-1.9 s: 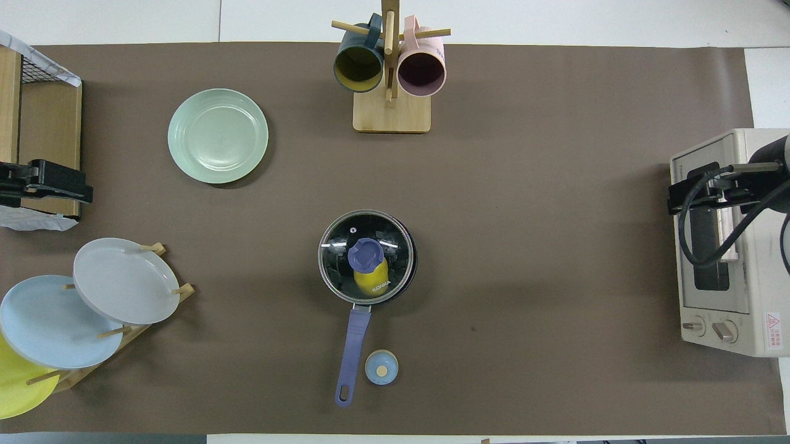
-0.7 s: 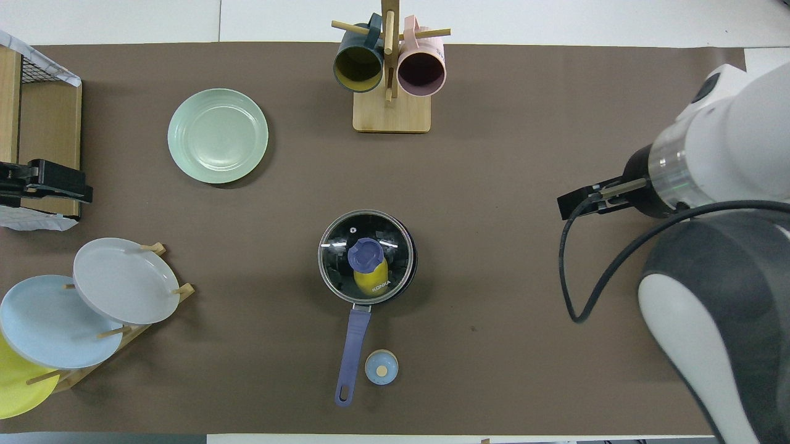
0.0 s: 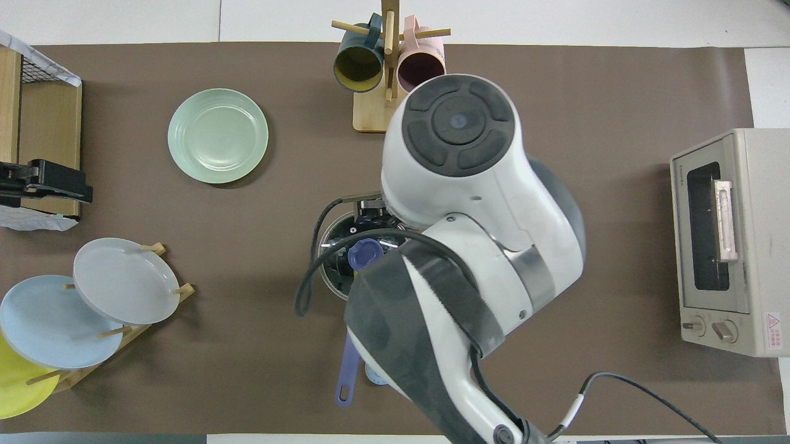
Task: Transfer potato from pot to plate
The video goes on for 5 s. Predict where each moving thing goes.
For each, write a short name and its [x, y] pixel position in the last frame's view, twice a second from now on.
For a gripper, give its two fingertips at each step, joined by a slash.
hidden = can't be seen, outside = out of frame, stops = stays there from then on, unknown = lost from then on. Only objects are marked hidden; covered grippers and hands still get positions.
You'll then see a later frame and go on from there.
glass lid with blue knob: [365, 257] hidden [365, 257] [365, 257] [365, 257] [365, 257] [365, 257] hidden [379, 257] [475, 200] [550, 195]
robot's left gripper: [82, 193]/[14, 198] [82, 193]/[14, 198] [82, 193]/[14, 198] [82, 193]/[14, 198] [82, 193]/[14, 198] [83, 193]/[15, 198] [87, 196]/[19, 201] [106, 225]/[41, 229] [168, 259]/[109, 257] [224, 253]/[166, 252] [312, 270]/[254, 273]
robot's right gripper: [444, 210]/[384, 215] [362, 237]/[303, 240] [360, 241]/[309, 249] [383, 241]/[334, 249] [392, 246]/[345, 253] [390, 250]/[345, 258] [389, 252]/[350, 259] [385, 252]/[355, 257] [396, 242]/[365, 250] [505, 183]/[474, 196] [594, 175]/[568, 191]

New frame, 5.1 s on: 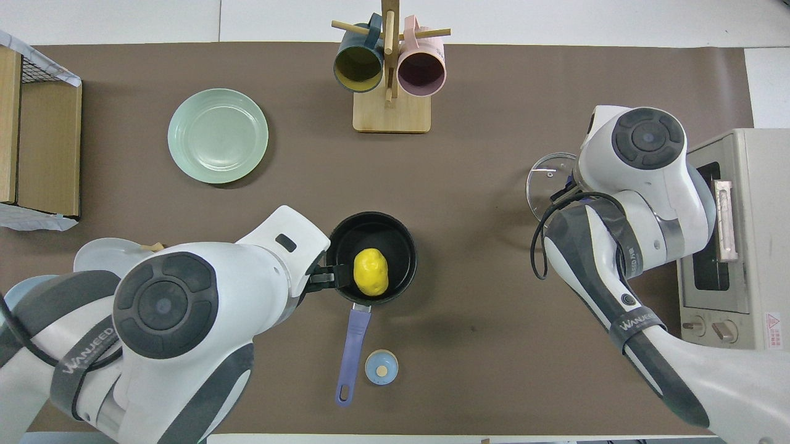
glass lid with blue knob: [570, 195] [586, 201] [586, 192] stops
yellow potato: [370, 271] [370, 271] [370, 271] hidden hidden hidden [369, 264] [360, 259] [273, 201] [209, 156] [217, 153]
robot's left gripper: [330, 271]/[273, 278] [374, 259]/[323, 271] [387, 256]/[340, 268] [391, 260]/[347, 271] [398, 266]/[355, 274] [394, 264]/[364, 270] [385, 258]/[356, 263] [370, 245]/[340, 252] [290, 188]/[254, 196] [213, 144]/[183, 149] [227, 146]/[200, 149]
robot's right gripper: [593, 178]/[568, 195] [609, 184]/[584, 201] [606, 171]/[584, 190] [617, 171]/[578, 198] [667, 183]/[612, 202] [707, 202]/[645, 217] [710, 205]/[646, 215] [711, 204]/[648, 214] [713, 204]/[649, 214] [720, 205]/[655, 214] [721, 209]/[654, 215]

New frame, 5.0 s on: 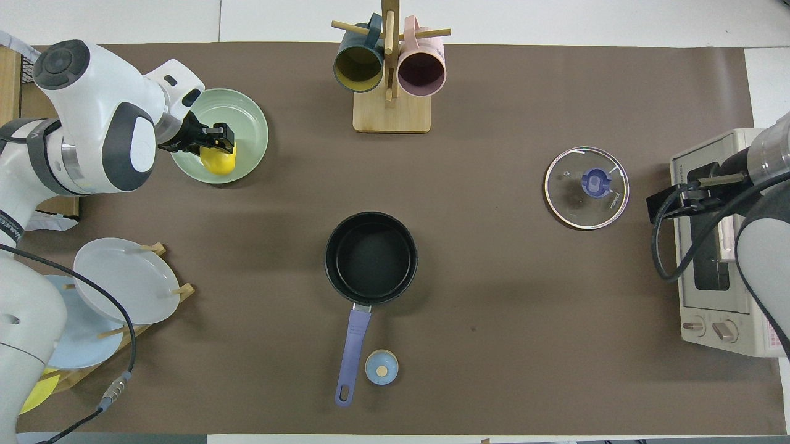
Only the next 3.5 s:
robot's left gripper: [227, 146]/[200, 148] [229, 149]/[202, 152] [198, 135]/[151, 140] [100, 164]/[40, 176] [78, 203]/[10, 212] [73, 199]/[0, 206] [84, 198]/[14, 205] unknown
robot's right gripper: [721, 208]/[654, 215] [728, 217]/[661, 222] [736, 215]/[667, 220] [772, 209]/[702, 208] [764, 207]/[694, 209] [761, 203]/[690, 205] [761, 198]/[690, 201] unknown

